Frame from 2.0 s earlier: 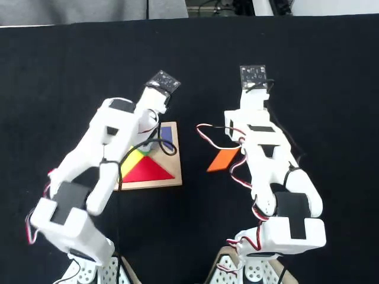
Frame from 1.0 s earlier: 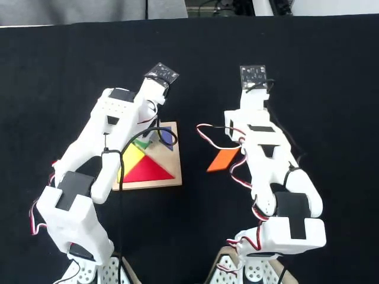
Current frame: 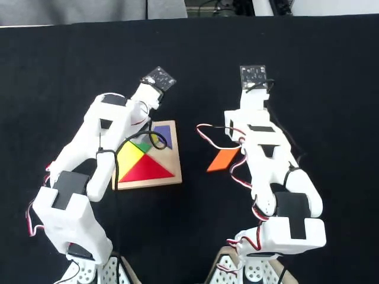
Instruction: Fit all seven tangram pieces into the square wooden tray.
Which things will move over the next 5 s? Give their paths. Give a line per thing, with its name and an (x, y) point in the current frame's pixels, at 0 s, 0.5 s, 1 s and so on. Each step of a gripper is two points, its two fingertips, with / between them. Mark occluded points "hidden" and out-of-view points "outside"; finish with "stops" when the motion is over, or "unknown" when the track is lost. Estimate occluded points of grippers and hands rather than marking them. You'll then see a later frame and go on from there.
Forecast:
left gripper: (138, 143)/(155, 140) (136, 139)/(153, 135) (131, 130)/(147, 122) (116, 130)/(132, 117) (99, 148)/(113, 133) (82, 166)/(95, 149) stops
right gripper: (246, 144)/(253, 144) (246, 144)/(253, 144) (246, 144)/(253, 144) (235, 144)/(241, 143) (205, 143)/(212, 142) (176, 143)/(182, 141) (176, 145)/(182, 143) (170, 152)/(176, 149) (169, 150)/(175, 148) (170, 149)/(176, 147) (172, 151)/(178, 148)

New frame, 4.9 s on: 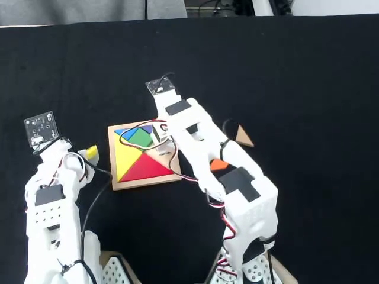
square wooden tray: (144, 153) (149, 154) (150, 154) (151, 155) stops
large red triangle: (145, 169) (150, 169) (151, 169) (152, 170) stops
large yellow triangle: (126, 155) (130, 155) (132, 154) (133, 155) stops
green square: (140, 140) (146, 139) (148, 140) (149, 140) (150, 141) stops
small blue triangle: (126, 133) (131, 133) (133, 133) (134, 133) (136, 133) stops
purple triangle: (159, 131) (164, 131) (166, 133) (167, 133) (168, 135) stops
right gripper: (171, 151)/(176, 149) (178, 149)/(184, 147) (181, 150)/(187, 148) (181, 151)/(187, 149) (181, 150)/(187, 148) (181, 150)/(187, 147) (200, 152)/(208, 149) (224, 154)/(233, 152) (228, 156)/(239, 154) (216, 162)/(231, 158) (212, 159)/(229, 155)

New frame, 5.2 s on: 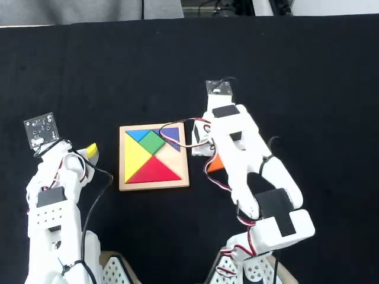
right gripper: (211, 157)/(229, 153) (214, 155)/(230, 151) (217, 153)/(231, 150) (220, 151)/(233, 149) (217, 153)/(231, 151) (214, 156)/(228, 153) (210, 157)/(227, 154) (214, 157)/(231, 154) (221, 155)/(235, 153) (215, 158)/(229, 156) (210, 161)/(224, 157)

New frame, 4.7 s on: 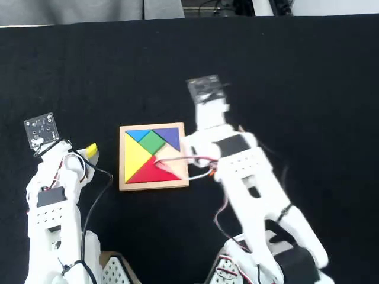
orange parallelogram: (217, 164) (217, 162) (217, 160) (218, 159) (218, 159) (219, 159) (224, 160) (227, 162) (229, 162) (229, 163) (221, 164)
right gripper: (209, 162)/(223, 158) (210, 160)/(224, 157) (211, 159)/(225, 156) (212, 158)/(225, 155) (212, 157)/(225, 154) (211, 158)/(225, 155) (219, 156)/(232, 154) (223, 156)/(236, 154) (222, 157)/(236, 155) (220, 159)/(234, 156) (214, 161)/(227, 158)

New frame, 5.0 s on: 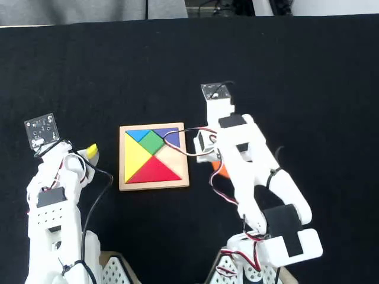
orange parallelogram: (221, 164) (220, 169) (220, 169) (211, 161) (177, 157) (175, 160) (174, 162) stops
right gripper: (214, 161)/(227, 158) (213, 165)/(227, 162) (213, 163)/(227, 160) (207, 156)/(220, 153) (172, 155)/(184, 150) (170, 155)/(183, 151) (167, 157)/(181, 153) (167, 158)/(180, 153) stops

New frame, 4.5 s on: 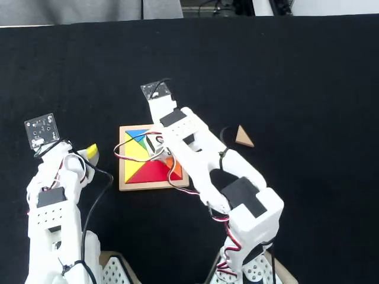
right gripper: (166, 159)/(179, 154) (165, 160)/(179, 154) (164, 160)/(179, 154) (173, 156)/(189, 151) (217, 139)/(234, 137) (231, 136)/(248, 134) (236, 136)/(253, 134) (236, 139)/(252, 137) (237, 138)/(253, 135) (238, 137)/(252, 135) (239, 141)/(251, 139)

